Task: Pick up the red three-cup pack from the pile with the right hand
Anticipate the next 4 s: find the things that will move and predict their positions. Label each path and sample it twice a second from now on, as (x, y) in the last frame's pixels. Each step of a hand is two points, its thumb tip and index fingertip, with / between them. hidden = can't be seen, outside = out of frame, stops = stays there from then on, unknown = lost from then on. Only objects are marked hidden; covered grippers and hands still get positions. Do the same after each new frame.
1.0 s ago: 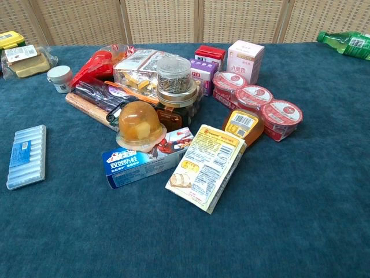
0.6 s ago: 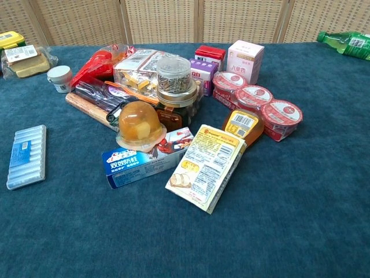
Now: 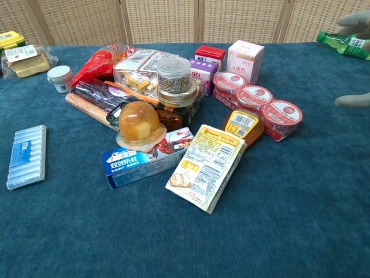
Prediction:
red three-cup pack: (256, 106) (256, 106) (256, 106) (256, 106) (256, 106) (256, 106) (257, 104) (285, 77) (305, 26)
right robot hand: (335, 102)/(338, 22) (295, 118)/(297, 48) (277, 124)/(279, 59) (268, 128)/(270, 68) (265, 130)/(267, 72) (263, 130)/(266, 73) (263, 125)/(263, 87) (295, 86)/(300, 59) (326, 23)/(330, 7)

